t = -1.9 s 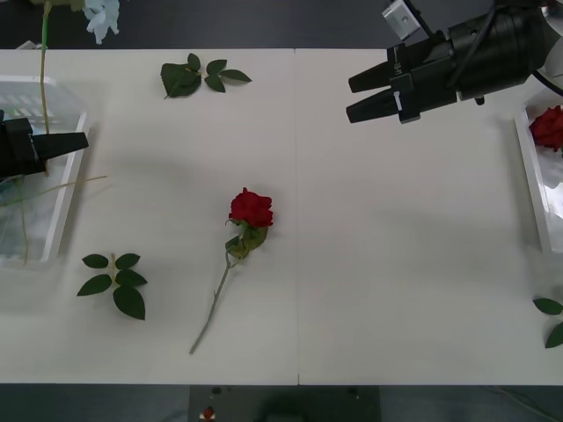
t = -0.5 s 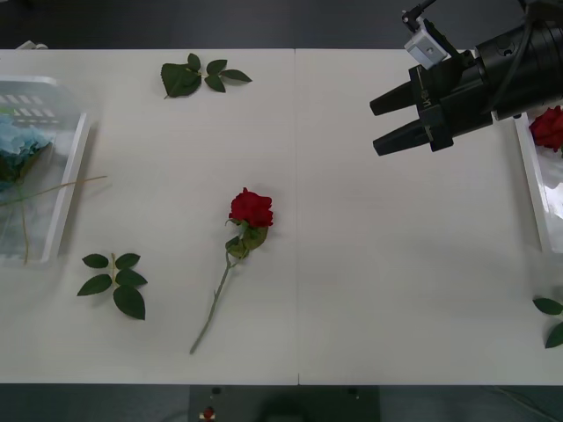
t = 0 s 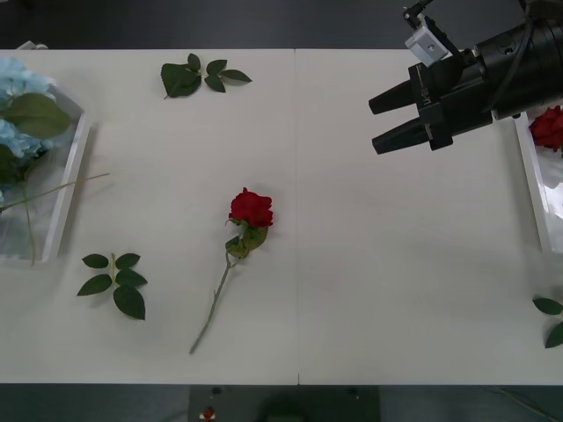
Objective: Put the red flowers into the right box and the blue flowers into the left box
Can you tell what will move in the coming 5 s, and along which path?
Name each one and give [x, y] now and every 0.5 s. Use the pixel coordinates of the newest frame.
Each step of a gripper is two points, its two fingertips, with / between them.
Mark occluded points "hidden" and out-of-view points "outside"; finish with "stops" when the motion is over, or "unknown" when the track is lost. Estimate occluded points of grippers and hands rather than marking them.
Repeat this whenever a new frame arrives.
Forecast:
red rose with stem: [238, 251] [238, 251] [238, 251] [238, 251] [238, 251] [238, 251] [238, 251] [236, 224] [233, 177] [231, 131] [251, 100]
robot's left gripper: outside outside [115, 186]/[61, 175] [203, 226]/[161, 211] [245, 242]/[210, 218] [257, 247]/[225, 219] [252, 266]/[227, 243] [233, 251]/[232, 250] [240, 230]/[240, 230] [235, 158]/[235, 158] [263, 76]/[263, 77]
robot's right gripper: [373, 142]/[370, 109] [373, 140]/[369, 108] [372, 140]/[369, 107] [372, 140]/[369, 108] [370, 151]/[367, 118] [376, 151]/[373, 119] [391, 166]/[390, 135] [389, 175]/[388, 144] [388, 174]/[387, 143] [383, 177]/[380, 154] [386, 206]/[384, 187]

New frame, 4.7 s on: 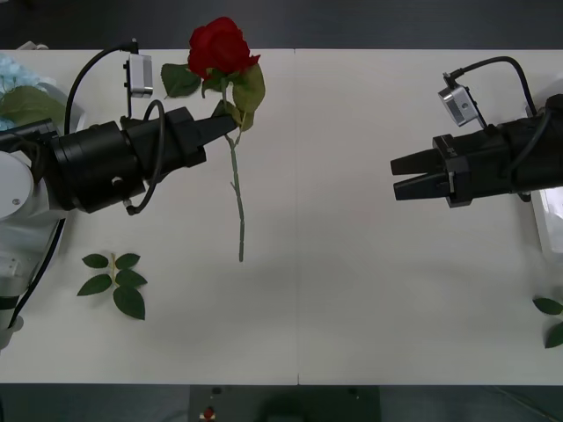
red rose with stem: [230, 113] [266, 91] [302, 70] [304, 72] [307, 73] [293, 77] [317, 90] hidden hidden hidden hidden
robot's left gripper: [232, 119]/[231, 119] [284, 68]/[284, 68] [304, 74]/[304, 74] [305, 75]/[304, 75] [314, 79]/[313, 79] [311, 80]/[304, 83] [235, 147]/[225, 155] [131, 181]/[117, 173] [161, 192]/[150, 175] [168, 182]/[160, 165] [168, 182]/[160, 164]
robot's right gripper: [394, 189]/[391, 169] [373, 207]/[373, 188] [330, 183]/[337, 166] [295, 178]/[305, 164] [280, 157]/[284, 152] [283, 153]/[283, 152] [295, 155]/[295, 154] [431, 168]/[431, 168] outside outside outside

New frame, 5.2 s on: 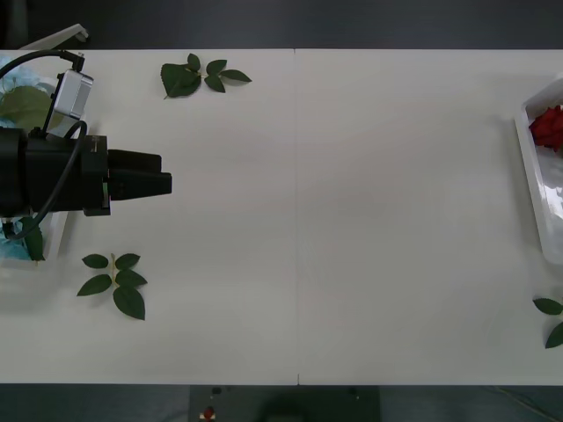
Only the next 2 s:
robot's right gripper: outside outside [500, 169]/[513, 135] [411, 165]/[417, 130] [358, 165]/[363, 128]

